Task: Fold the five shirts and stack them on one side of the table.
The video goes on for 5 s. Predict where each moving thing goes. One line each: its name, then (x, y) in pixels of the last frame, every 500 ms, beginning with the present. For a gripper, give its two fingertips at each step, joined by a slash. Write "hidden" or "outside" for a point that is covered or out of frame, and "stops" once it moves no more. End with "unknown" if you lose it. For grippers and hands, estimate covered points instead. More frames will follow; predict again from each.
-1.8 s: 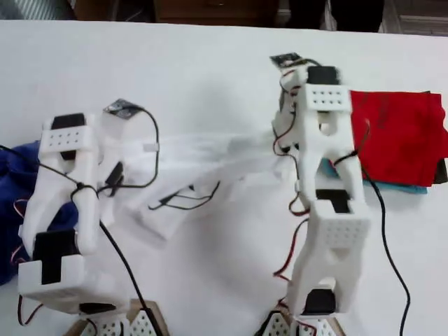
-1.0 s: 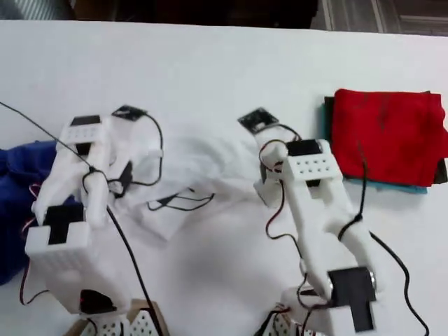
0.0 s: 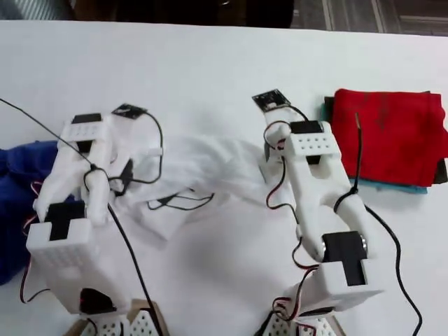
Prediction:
right gripper: (275, 181)/(288, 176) (268, 176)/(275, 172) (260, 209)/(278, 196) (274, 210)/(296, 197) (281, 209)/(300, 200) (285, 207)/(297, 202) (273, 213)/(279, 209) (257, 220)/(267, 212) (266, 205)/(284, 193) (269, 189)/(288, 180) (280, 168)/(289, 164)

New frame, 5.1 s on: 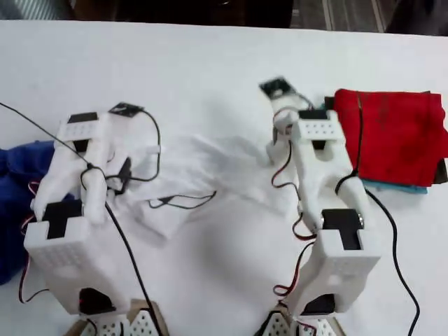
white printed T-shirt: (196, 179) (193, 165) (194, 166) (193, 167) (192, 168) (189, 167) (188, 167) (197, 169) (208, 175) stops
left gripper: (117, 198)/(121, 201) (117, 196)/(121, 199) (117, 196)/(121, 199) (117, 196)/(121, 199) (117, 196)/(121, 199) (117, 196)/(121, 199) (112, 190)/(120, 195) (114, 184)/(131, 197) (136, 195)/(164, 215) (143, 203)/(171, 223) (146, 210)/(172, 229)
right gripper: (283, 164)/(289, 161) (286, 130)/(299, 124) (282, 153)/(301, 146) (279, 173)/(295, 167) (278, 179)/(288, 176) (273, 175)/(280, 173) (279, 165)/(286, 162) (310, 164)/(317, 162) (342, 156)/(349, 156) (349, 155)/(355, 155) (349, 155)/(355, 155)

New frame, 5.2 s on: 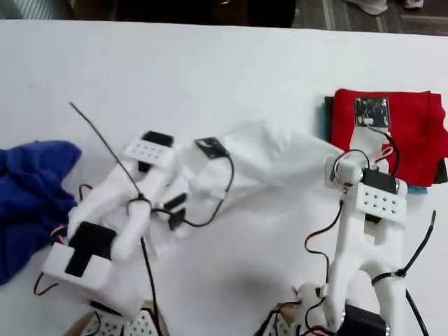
white printed T-shirt: (211, 175) (213, 165) (215, 156) (217, 146) (210, 168) (209, 169) (210, 168) (211, 166) (213, 165) (215, 162) (217, 157)
left gripper: (148, 213)/(172, 231) (138, 186)/(161, 205) (128, 159)/(150, 179) (118, 132)/(139, 153) (133, 207)/(161, 224) (136, 214)/(162, 232) (140, 196)/(163, 211) (144, 186)/(162, 198) (149, 176)/(160, 185) (151, 175)/(160, 182) (151, 187)/(160, 194)
right gripper: (349, 155)/(355, 155) (349, 127)/(357, 128) (349, 99)/(358, 101) (349, 71)/(360, 74) (328, 120)/(336, 120) (338, 123)/(346, 123) (338, 123)/(346, 123) (339, 118)/(346, 118) (339, 114)/(347, 114) (341, 106)/(350, 106) (346, 91)/(356, 92)

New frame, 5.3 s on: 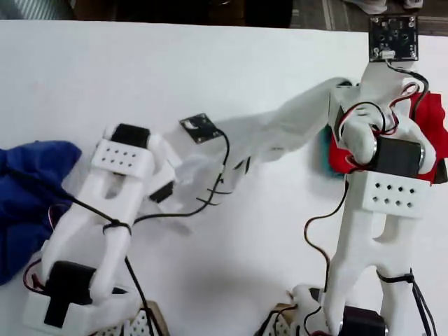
white printed T-shirt: (219, 154) (219, 154) (219, 155) (218, 158) (214, 160) (214, 160) (214, 160) (218, 155) (232, 143) (246, 132) (243, 132)
left gripper: (151, 195)/(160, 202) (153, 190)/(159, 195) (154, 190)/(163, 198) (155, 195)/(172, 215) (165, 197)/(183, 218) (171, 207)/(181, 218) (175, 213)/(179, 218) (169, 185)/(173, 190) (120, 136)/(125, 140) (57, 104)/(63, 110) (31, 96)/(40, 107)
right gripper: (349, 82)/(359, 84) (349, 82)/(359, 84) (349, 83)/(359, 85) (348, 85)/(358, 87) (348, 85)/(358, 87) (348, 85)/(358, 87) (348, 85)/(358, 87) (348, 84)/(358, 86) (365, 54)/(378, 59) (394, 13)/(411, 19) (417, 0)/(435, 2)

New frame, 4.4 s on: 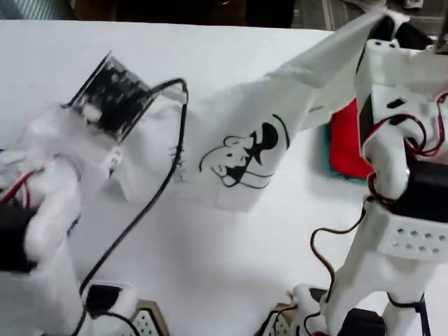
white printed T-shirt: (247, 132) (242, 133) (251, 132) (262, 150) (259, 193) (259, 208) (256, 228) (243, 183) (225, 158) stops
left gripper: (63, 106)/(69, 110) (33, 99)/(41, 109) (25, 89)/(36, 99) (22, 98)/(33, 109) (15, 139)/(27, 152) (20, 146)/(31, 158) (19, 169)/(30, 181) (56, 122)/(64, 130) (77, 86)/(84, 92) (86, 68)/(93, 72) (106, 83)/(112, 87)
right gripper: (388, 16)/(405, 23) (419, 0)/(435, 3) (416, 0)/(437, 1) (440, 13)/(447, 15) (444, 65)/(447, 69) (446, 105)/(447, 111) (447, 145)/(447, 150) (387, 49)/(406, 52) (331, 29)/(345, 30) (306, 28)/(316, 28) (304, 35)/(313, 36)

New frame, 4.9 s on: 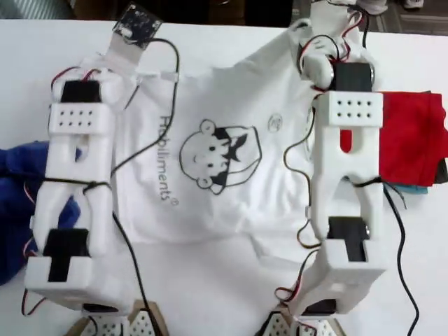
white printed T-shirt: (223, 153) (221, 172) (221, 185) (221, 192) (223, 196) (223, 196) (223, 197) (223, 197) (223, 197) (222, 197) (221, 192)
left gripper: (104, 72)/(110, 76) (114, 125)/(120, 129) (117, 162)/(122, 166) (119, 194)/(125, 199) (122, 225)/(128, 229) (123, 228)/(130, 234) (120, 232)/(131, 243) (105, 208)/(126, 225) (113, 178)/(135, 190) (120, 163)/(138, 170) (124, 150)/(137, 155)
right gripper: (304, 23)/(314, 24) (303, 85)/(311, 83) (307, 124)/(314, 121) (310, 168)/(317, 166) (313, 224)/(319, 221) (315, 237)/(322, 234) (313, 241)/(324, 236) (319, 231)/(337, 220) (306, 193)/(327, 183) (302, 170)/(319, 164) (300, 150)/(313, 147)

